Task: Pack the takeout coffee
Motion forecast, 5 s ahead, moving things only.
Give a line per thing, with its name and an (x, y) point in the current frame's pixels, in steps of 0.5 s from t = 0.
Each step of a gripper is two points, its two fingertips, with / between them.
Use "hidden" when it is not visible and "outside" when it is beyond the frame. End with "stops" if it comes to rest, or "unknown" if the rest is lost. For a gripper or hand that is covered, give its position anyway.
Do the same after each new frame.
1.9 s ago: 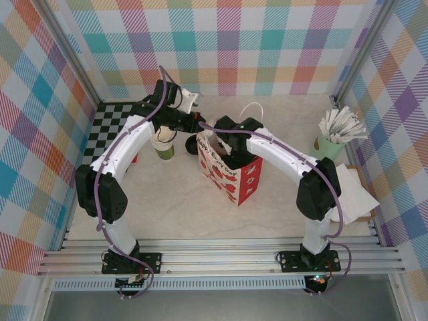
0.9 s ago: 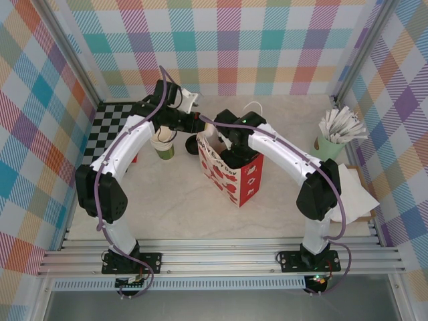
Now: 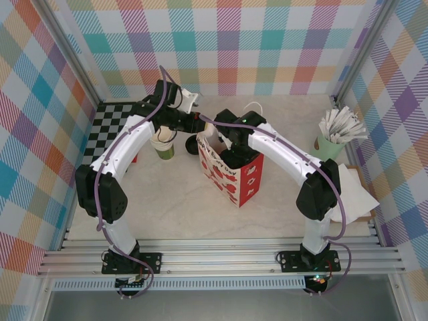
red and white paper bag: (230, 161) (233, 161) (236, 161) (236, 160) (235, 159) (232, 159) (227, 158) (221, 162) (227, 161) stops
robot's left gripper: (206, 126)/(206, 126) (206, 126)/(206, 126) (206, 126)/(206, 126) (206, 126)/(206, 126) (206, 126)/(206, 126) (205, 126)/(205, 126) (201, 122)/(201, 122) (191, 140)/(191, 140) (191, 144)/(194, 141) (162, 136)/(187, 130) (158, 140)/(182, 134)
robot's right gripper: (226, 170)/(248, 158) (227, 168)/(249, 156) (228, 155)/(252, 144) (226, 146)/(251, 136) (222, 145)/(246, 135) (213, 136)/(235, 124) (264, 117)/(291, 120) (306, 131)/(332, 143) (348, 125)/(374, 142) (351, 128)/(372, 140) (353, 136)/(361, 142)

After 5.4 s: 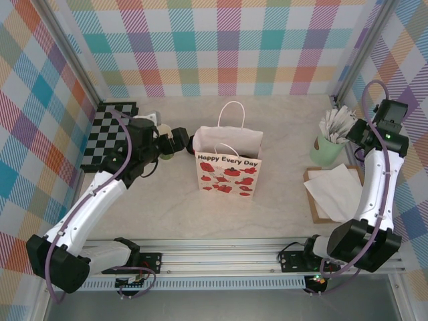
paper-wrapped straw: (342, 138) (340, 138) (336, 136) (284, 116) (233, 143) (211, 152) hidden hidden hidden (211, 147) (205, 148)
robot's left gripper: (160, 139)/(183, 133) (159, 139)/(181, 132) (170, 134)/(191, 127) (181, 137)/(201, 132) (196, 139)/(203, 138) (199, 139)/(199, 139) (199, 138)/(199, 138) (197, 138)/(197, 138) (196, 138)/(196, 138) (202, 138)/(202, 138) (196, 137)/(196, 137)
robot's right gripper: (361, 133)/(361, 134) (357, 133)/(358, 133) (355, 127)/(355, 127) (308, 120)/(308, 120) (249, 139)/(250, 139) (218, 145)/(219, 145) (206, 148)/(208, 146) (202, 146)/(212, 141) (213, 140)/(225, 135) (243, 140)/(262, 137) (231, 137)/(250, 134)

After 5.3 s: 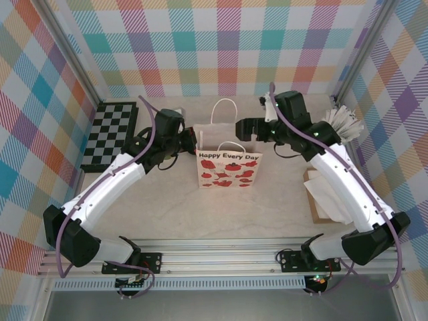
white napkin: (342, 194) (342, 194) (342, 194) (342, 194) (342, 194) (342, 194) (342, 194) (341, 195) (326, 176) (308, 150) (271, 104)
robot's left gripper: (193, 137)/(193, 137) (194, 138)/(194, 138) (181, 135)/(200, 134) (153, 144)/(177, 138) (155, 147)/(178, 141) (155, 146)/(179, 139) (154, 146)/(177, 139) (153, 146)/(177, 139) (155, 142)/(179, 135) (161, 132)/(184, 127) (184, 122)/(203, 130)
robot's right gripper: (239, 128)/(264, 127) (281, 126)/(307, 134) (316, 160)/(337, 178) (331, 176)/(347, 197) (309, 182)/(325, 198) (297, 185)/(318, 188) (306, 185)/(315, 186) (314, 183)/(315, 183) (320, 163)/(321, 163) (315, 130)/(315, 131) (273, 71)/(274, 71)

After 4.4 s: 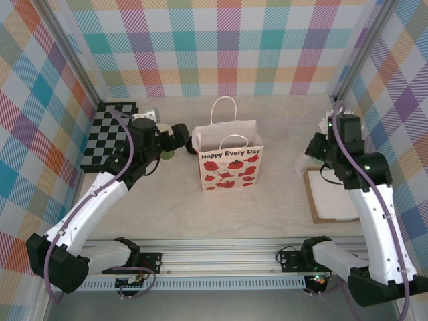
white napkin: (314, 161) (281, 107) (229, 90) (227, 101) (224, 113) (221, 131) (221, 136) (223, 130) (219, 134) (218, 137) (219, 139)
robot's left gripper: (159, 134)/(183, 128) (182, 124)/(202, 130) (189, 109)/(206, 124) (198, 97)/(210, 115) (206, 106)/(208, 110) (210, 121)/(210, 121) (210, 129)/(210, 129) (209, 130)/(209, 130) (209, 122)/(209, 123) (210, 125)/(210, 126) (210, 126)/(211, 128)
robot's right gripper: (318, 142)/(319, 142) (287, 79)/(287, 79) (237, 67)/(238, 68) (232, 79)/(233, 79) (233, 85)/(234, 85) (237, 112)/(240, 114) (243, 136)/(265, 124) (232, 117)/(238, 106) (235, 136)/(235, 135) (240, 135)/(240, 135) (239, 140)/(239, 140)

